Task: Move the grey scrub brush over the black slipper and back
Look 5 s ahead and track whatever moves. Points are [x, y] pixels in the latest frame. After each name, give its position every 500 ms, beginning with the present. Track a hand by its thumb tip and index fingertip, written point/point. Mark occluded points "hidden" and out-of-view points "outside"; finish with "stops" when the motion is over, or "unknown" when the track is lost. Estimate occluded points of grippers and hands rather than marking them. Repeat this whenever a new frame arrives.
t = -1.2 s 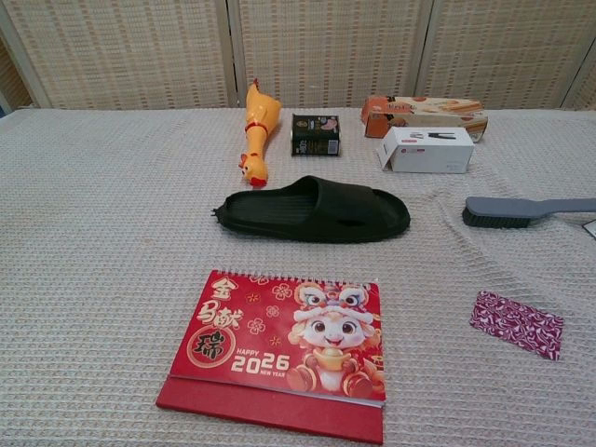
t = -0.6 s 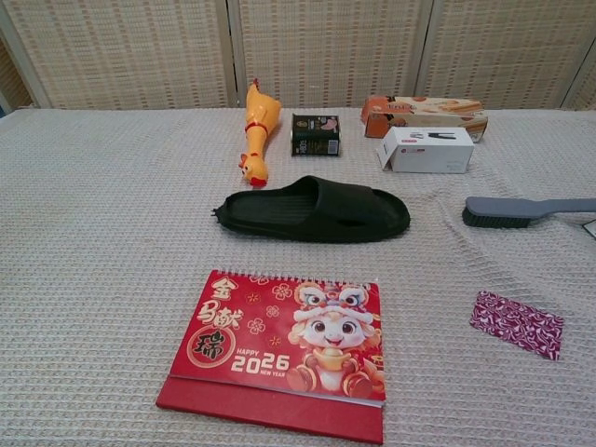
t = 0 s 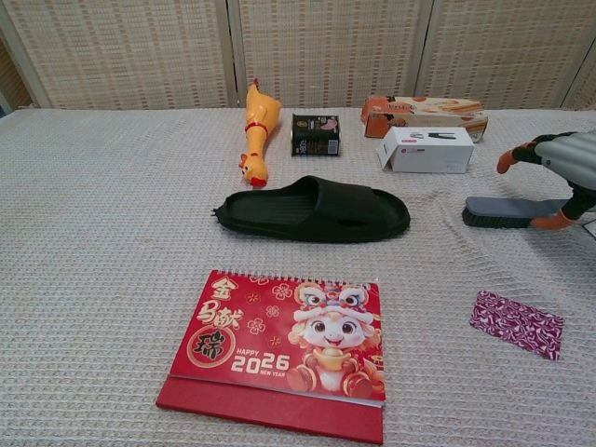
grey scrub brush: [529, 210] [529, 210] [529, 210] [529, 210] [521, 185] [494, 151] [427, 161] [390, 177] [372, 176] [376, 180] [352, 176]
black slipper: [313, 211] [313, 211] [313, 211] [313, 211] [313, 211] [313, 211] [313, 211] [307, 212] [298, 213] stops
robot hand with orange fingertips: [534, 223]/[501, 170] [520, 235]/[499, 196] [515, 226]/[498, 196] [513, 222]/[499, 196] [504, 196]/[492, 169] [476, 162]/[468, 131] [410, 171]/[402, 143] [370, 187]/[363, 162] [352, 187]/[344, 161] [356, 190]/[347, 164] [333, 185]/[326, 159]

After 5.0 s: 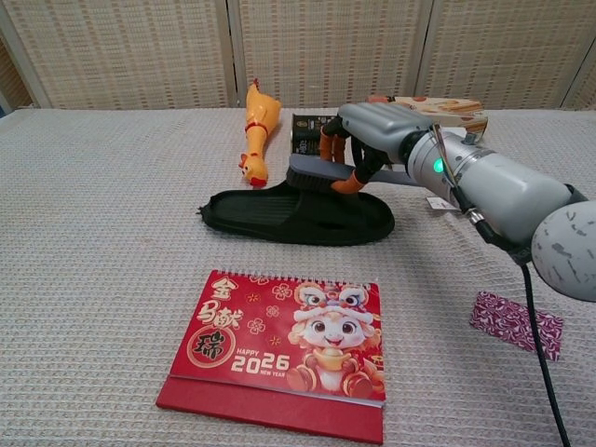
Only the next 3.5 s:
grey scrub brush: [352, 176] [382, 183] [353, 182] [398, 168] [464, 164] [568, 216] [567, 239] [569, 236]
robot hand with orange fingertips: [333, 185]/[326, 159] [363, 193]/[354, 167] [335, 192]/[326, 165] [379, 179]/[367, 149] [447, 175]/[433, 143] [554, 227]/[538, 197] [554, 234]/[546, 203] [562, 151]/[594, 119]

